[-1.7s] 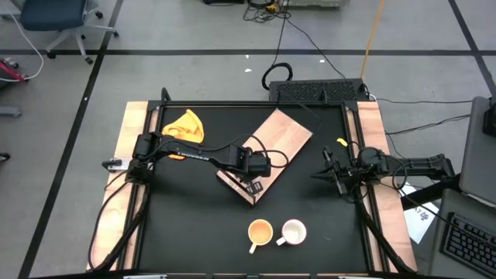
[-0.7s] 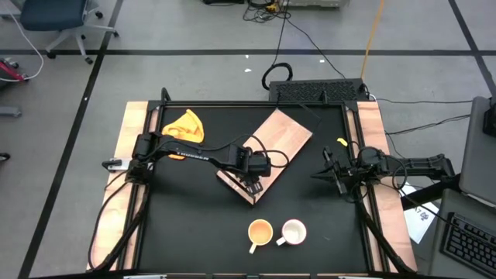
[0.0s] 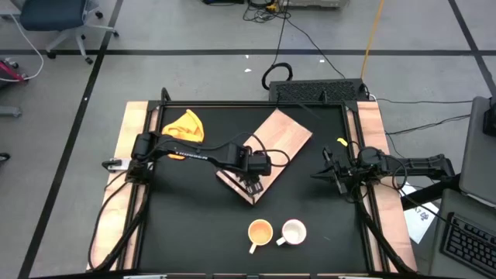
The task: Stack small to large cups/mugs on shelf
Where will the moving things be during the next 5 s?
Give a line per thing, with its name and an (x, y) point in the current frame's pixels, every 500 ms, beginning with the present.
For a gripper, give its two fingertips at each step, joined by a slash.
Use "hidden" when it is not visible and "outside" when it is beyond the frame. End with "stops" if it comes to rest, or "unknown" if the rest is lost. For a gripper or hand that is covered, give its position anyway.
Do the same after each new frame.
left gripper: (239, 179)/(253, 170) (232, 173)/(245, 164) (216, 166)/(228, 156) (199, 160)/(212, 152) (190, 159)/(203, 151) (183, 152)/(195, 143) (185, 136)/(195, 127) (188, 128)/(196, 119) (195, 139)/(199, 133) (201, 150)/(203, 147) (202, 159)/(203, 157)

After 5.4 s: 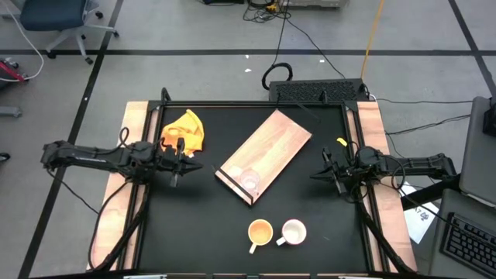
right gripper: (310, 175)/(310, 177) (310, 175)/(310, 177) (310, 175)/(310, 177) (310, 175)/(310, 177) (310, 175)/(310, 177) (310, 175)/(310, 177) (311, 173)/(311, 175) (309, 174)/(309, 177) (304, 178)/(304, 181) (291, 191)/(297, 195) (277, 205)/(290, 209)

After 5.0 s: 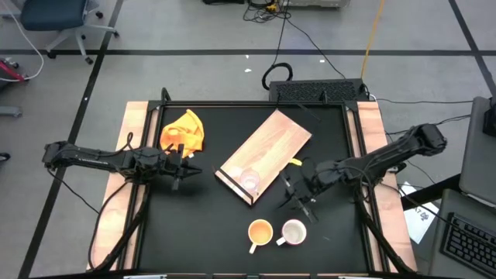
right gripper: (276, 206)/(290, 210) (272, 208)/(285, 212) (263, 213)/(275, 216) (253, 219)/(264, 220) (253, 219)/(263, 217) (257, 218)/(267, 215) (258, 227)/(267, 220) (260, 228)/(268, 221) stops

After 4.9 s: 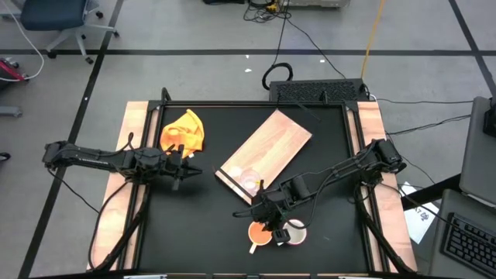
right gripper: (262, 230)/(271, 221) (263, 223)/(271, 216) (263, 224)/(271, 217) (263, 225)/(271, 218) (263, 226)/(271, 219) (264, 227)/(270, 221) (265, 226)/(268, 221) (265, 223)/(267, 219) (265, 221)/(267, 217) (266, 218)/(268, 214) (267, 216)/(269, 213)

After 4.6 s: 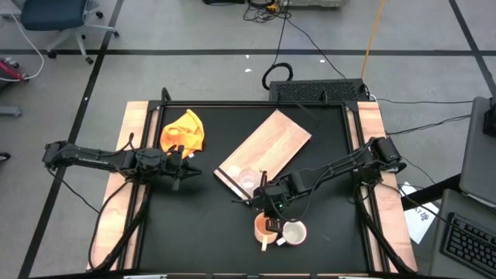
orange mug: (266, 229) (267, 229) (268, 228) (269, 224) (270, 220) (271, 216) (272, 207) (275, 203) (279, 199) (280, 195) (281, 184)
right gripper: (266, 217)/(268, 213) (267, 216)/(269, 212) (268, 216)/(270, 212) (269, 212)/(271, 208) (270, 208)/(272, 204) (270, 203)/(273, 199) (273, 195)/(274, 191) (274, 191)/(276, 187) (275, 188)/(277, 184) (276, 185)/(277, 181) (276, 175)/(278, 172)

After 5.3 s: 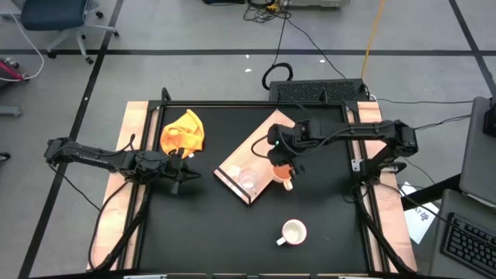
orange mug: (281, 172) (280, 164) (278, 161) (277, 158) (275, 155) (274, 156) (274, 157) (274, 158) (274, 160) stops
right gripper: (277, 164)/(278, 160) (276, 156)/(277, 152) (275, 153)/(277, 149) (274, 150)/(276, 146) (274, 147)/(275, 143) (273, 148)/(274, 144) (271, 149)/(273, 145) (271, 150)/(272, 146) stops

